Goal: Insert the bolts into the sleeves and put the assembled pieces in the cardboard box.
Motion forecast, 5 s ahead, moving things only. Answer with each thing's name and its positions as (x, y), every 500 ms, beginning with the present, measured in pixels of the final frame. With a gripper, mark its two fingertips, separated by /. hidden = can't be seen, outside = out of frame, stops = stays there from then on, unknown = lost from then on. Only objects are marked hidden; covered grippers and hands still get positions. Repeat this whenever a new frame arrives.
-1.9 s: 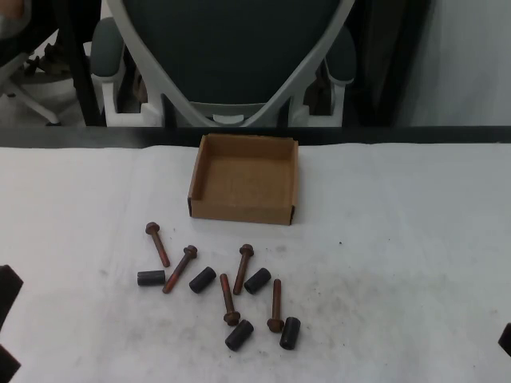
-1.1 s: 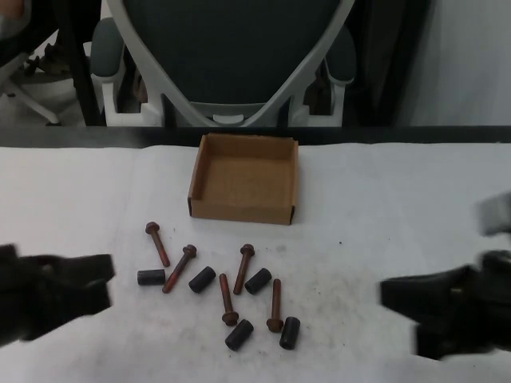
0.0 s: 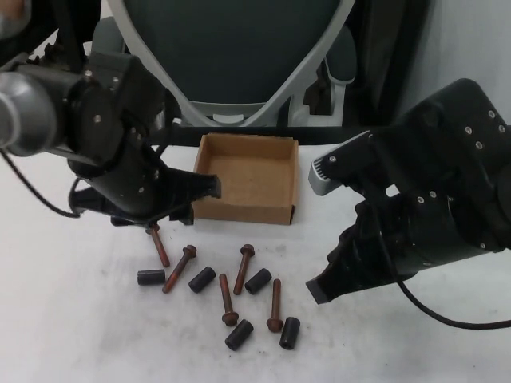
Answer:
rusty flange bolt: (158, 243) (158, 243) (158, 243) (159, 242) (159, 242) (158, 243) (156, 247) (170, 251) (195, 255) (220, 259) (228, 262)
robot's left gripper: (156, 221)/(192, 218) (140, 255)/(175, 250) (137, 237)/(169, 225) (148, 236)/(178, 222) (141, 236)/(167, 227) (148, 240)/(165, 236) (149, 240)/(166, 240) (180, 244)/(196, 249) (204, 196)/(221, 206) (220, 232)/(235, 247) (226, 229)/(241, 244)
robot's right gripper: (339, 262)/(340, 261) (338, 282)/(355, 268) (320, 329)/(350, 309) (311, 316)/(340, 297) (310, 316)/(340, 297) (310, 318)/(339, 299) (309, 319)/(339, 300) (311, 315)/(343, 300) (300, 317)/(334, 309) (285, 338)/(319, 335) (268, 304)/(301, 307)

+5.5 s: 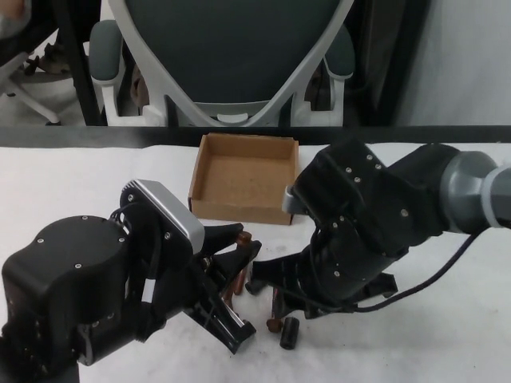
rusty flange bolt: (236, 264) (236, 264) (234, 266) (211, 268) (217, 270) (230, 272) (255, 247) (260, 235) (259, 232) stops
black cylindrical sleeve: (290, 333) (291, 334) (303, 336) hidden hidden (292, 370) (290, 296) (282, 287) (275, 287) (269, 285) (262, 282)
rusty flange bolt: (276, 307) (257, 302) stops
robot's left gripper: (237, 235)/(253, 251) (238, 235)/(253, 251) (237, 237)/(252, 253) (203, 251)/(221, 267) (216, 244)/(232, 259) (224, 243)/(239, 259) (258, 210)/(274, 231) (258, 203)/(274, 225) (252, 200)/(268, 223) stops
robot's right gripper: (278, 312)/(309, 313) (280, 330)/(311, 330) (291, 332)/(308, 329) (303, 350)/(319, 344) (277, 374)/(292, 357) (276, 380)/(289, 359) (267, 297)/(283, 276) (266, 293)/(280, 272) (264, 291)/(279, 272) (252, 292)/(267, 273) (248, 287)/(264, 267)

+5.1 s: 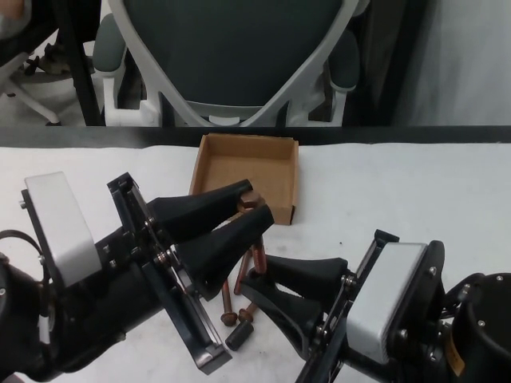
rusty flange bolt: (256, 231) (256, 229) (257, 230) (257, 230) (258, 230) (259, 232) (262, 238) (273, 254) (286, 187) (282, 147) (267, 158)
black cylindrical sleeve: (261, 282) (263, 278) (266, 278) (267, 278) (267, 262) (267, 243) (268, 241) (272, 249) (284, 184) (282, 147) (268, 158)
robot's left gripper: (252, 198)/(268, 221) (252, 197)/(268, 220) (253, 198)/(268, 221) (253, 198)/(268, 222) (252, 198)/(268, 222) (254, 199)/(269, 223) (253, 201)/(280, 245) (208, 194)/(239, 230) (196, 250)/(205, 258) (198, 254)/(203, 259) (198, 254)/(203, 259)
robot's right gripper: (248, 285)/(264, 265) (250, 279)/(266, 259) (252, 278)/(268, 257) (253, 276)/(269, 256) (253, 266)/(270, 246) (255, 246)/(273, 227) (255, 245)/(273, 225) (262, 249)/(280, 232) (262, 187)/(280, 176) (273, 157)/(290, 148) (261, 162)/(277, 153)

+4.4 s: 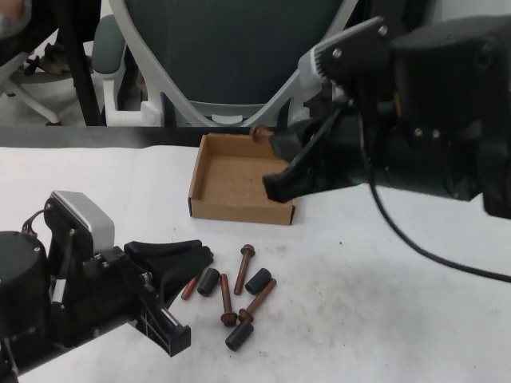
rusty flange bolt: (287, 143) (268, 159) (271, 157) (302, 173) (333, 189) (351, 199) (341, 155) (302, 145) (266, 151) (256, 155) (257, 155)
black cylindrical sleeve: (287, 143) (269, 160) (270, 157) (300, 170) (330, 184) (347, 192) (338, 149) (299, 140) (264, 147) (255, 152) hidden
robot's right gripper: (279, 144)/(297, 135) (261, 163)/(278, 154) (246, 158)/(263, 148) (274, 176)/(291, 167) (344, 176)/(361, 167) (333, 186)/(350, 175) (320, 127)/(339, 117) (286, 130)/(303, 122) (252, 136)/(266, 130) (252, 149)/(264, 144) (252, 146)/(263, 142)

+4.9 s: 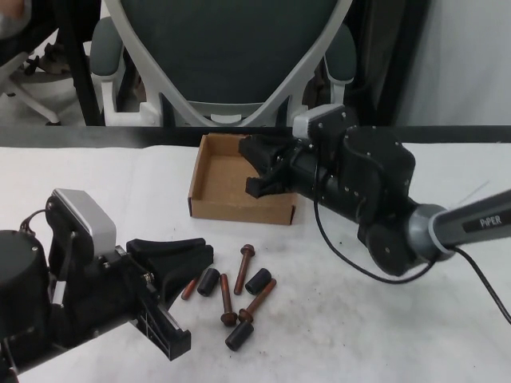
rusty flange bolt: (257, 155) hidden hidden hidden hidden hidden (239, 195) (244, 194) stops
robot's left gripper: (201, 252)/(206, 257) (201, 249)/(206, 254) (201, 248)/(206, 253) (201, 248)/(206, 253) (201, 248)/(206, 253) (201, 249)/(206, 253) (201, 249)/(206, 253) (201, 249)/(206, 253) (188, 259)/(193, 264) (176, 289)/(177, 289) (181, 318)/(182, 318)
robot's right gripper: (248, 147)/(259, 143) (253, 137)/(264, 134) (251, 138)/(261, 137) (259, 149)/(268, 151) (257, 161)/(266, 165) (259, 163)/(268, 167) (255, 158)/(270, 167) (254, 171)/(256, 172) (286, 175)/(286, 175) (280, 222)/(280, 222) (260, 301)/(261, 301)

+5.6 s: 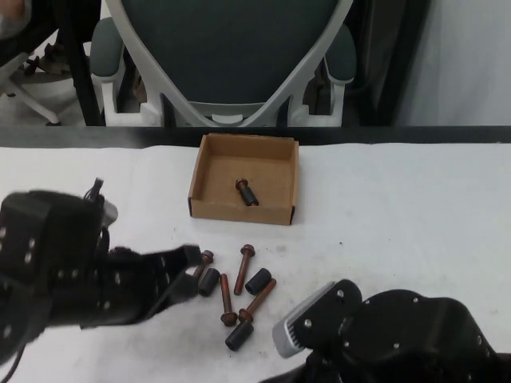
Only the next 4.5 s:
black cylindrical sleeve: hidden (148, 285) (148, 285) (148, 285) (152, 252) (153, 244) stops
robot's left gripper: (190, 288)/(191, 287) (140, 227)/(153, 219) (123, 265)/(147, 248) (132, 296)/(154, 278) (142, 278)/(161, 263) (149, 272)/(167, 256) (166, 241)/(185, 220) (158, 231)/(174, 210) (139, 231)/(158, 220) (147, 220)/(147, 220)

